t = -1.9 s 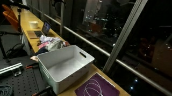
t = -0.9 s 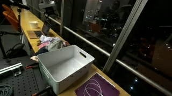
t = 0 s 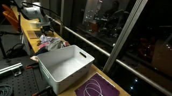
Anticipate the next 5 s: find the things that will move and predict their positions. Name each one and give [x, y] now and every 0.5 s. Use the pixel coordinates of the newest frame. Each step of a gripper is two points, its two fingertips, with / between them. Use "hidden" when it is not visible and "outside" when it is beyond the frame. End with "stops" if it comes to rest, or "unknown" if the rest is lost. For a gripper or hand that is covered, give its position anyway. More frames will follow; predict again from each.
purple checkered cloth: [49, 40] [49, 40] [49, 40] [49, 40] [49, 40] [49, 36] [52, 31] [54, 28] [62, 30] [69, 31] [71, 31]
gripper: [53, 35]/[46, 36] [54, 38]/[48, 39] [55, 42]/[48, 43] [51, 43]/[47, 43] [49, 42]/[48, 42] [51, 34]/[51, 34] [54, 24]/[54, 24] [58, 21]/[58, 21] [64, 19]/[64, 19] [76, 13]/[76, 13] [79, 15]/[79, 15]

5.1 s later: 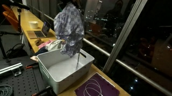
purple checkered cloth: [70, 30] [66, 39] [67, 66] stops
grey cloth: [55, 45] [55, 45] [55, 45] [55, 45] [55, 45] [55, 45] [54, 46] [52, 47] [51, 46] [50, 43] [54, 36]
navy cloth: [44, 51] [44, 51] [44, 51] [44, 51] [44, 51] [44, 51] [43, 51] [43, 51] [42, 51] [43, 50] [47, 47]
pink cloth: [46, 44] [46, 44] [46, 44] [46, 44] [46, 44] [46, 44] [45, 44] [44, 45] [42, 44] [42, 43] [47, 39]
brown plush toy: [40, 42] [40, 42] [40, 42] [40, 42] [40, 42] [40, 42] [40, 42] [39, 42] [37, 42] [36, 42] [36, 42]
gripper: [77, 16]/[77, 16] [71, 24]/[70, 24] [69, 26]/[62, 28] [61, 22]/[52, 24] [60, 27]/[52, 29] [63, 36]/[55, 37] [62, 44]/[55, 45] [59, 49]/[52, 48] [55, 47]/[52, 47] [54, 43]/[53, 43] [58, 35]/[58, 35]

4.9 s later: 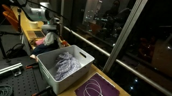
grey cloth: [52, 39] [60, 28] [72, 15] [84, 3] [82, 12] [79, 26] [76, 37] [74, 53] [73, 57] stops
navy cloth: [45, 48] [51, 42] [68, 34] [77, 29] [78, 39] [74, 48] [73, 56] [73, 65] stops
pink cloth: [44, 41] [56, 32] [69, 23] [73, 15] [75, 22] [73, 35] [70, 45] [71, 54] stops
gripper: [56, 38]/[56, 38] [64, 27]/[64, 27] [77, 13]/[77, 13] outside [87, 8]/[87, 8] [84, 25]/[84, 25] [82, 30]/[80, 30] [83, 28]/[75, 29] [75, 24]/[65, 25] [62, 27]/[53, 27] [52, 35]/[44, 35]

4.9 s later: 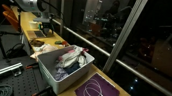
peach cloth: [44, 51] [44, 51] [44, 51] [44, 51] [44, 51] [44, 50] [48, 46] [56, 37] [67, 27] [80, 15] [78, 25]
white towel: [41, 49] [41, 49] [41, 49] [41, 50] [42, 51] [42, 50] [45, 47] [52, 41] [62, 33] [74, 33] [73, 39]
brown plush toy: [37, 43] [37, 43] [37, 43] [37, 43] [37, 43] [37, 43] [37, 44] [39, 45] stops
gripper: [53, 34]/[45, 34] [48, 41]/[40, 41] [48, 50]/[40, 49] [50, 53]/[42, 52] [48, 53]/[44, 53] [45, 52]/[45, 52] [50, 44]/[50, 44] [58, 32]/[58, 32] [70, 20]/[70, 20] [85, 3]/[85, 3] [83, 15]/[83, 15]

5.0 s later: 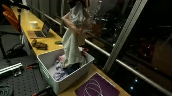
pink cloth: [73, 54] [75, 54] [76, 53] [78, 53] stops
peach cloth: [78, 25] [72, 39] [74, 54] [75, 61] stops
white towel: [73, 39] [70, 47] [67, 56] [64, 59] stops
gripper: [83, 15]/[83, 15] [77, 31]/[76, 31] [80, 31]/[74, 31] [78, 24]/[68, 25] [66, 26]/[57, 26] [56, 29]/[47, 29] [48, 35]/[40, 34] [44, 40]/[36, 39] [44, 43]/[36, 42] [43, 46]/[36, 44] [43, 47]/[39, 47]

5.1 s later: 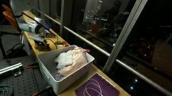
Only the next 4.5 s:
brown plush toy: [42, 47] [49, 41] [60, 29] [71, 30] [74, 40] [76, 50] [77, 52] stops
gripper: [43, 47]/[39, 47] [49, 40]/[48, 40] [59, 28]/[58, 28] [73, 30]/[72, 30] [78, 35]/[75, 35] [80, 35]/[72, 35] [77, 29]/[67, 29] [70, 26]/[62, 26] [70, 29]/[63, 30] [70, 35]/[64, 35]

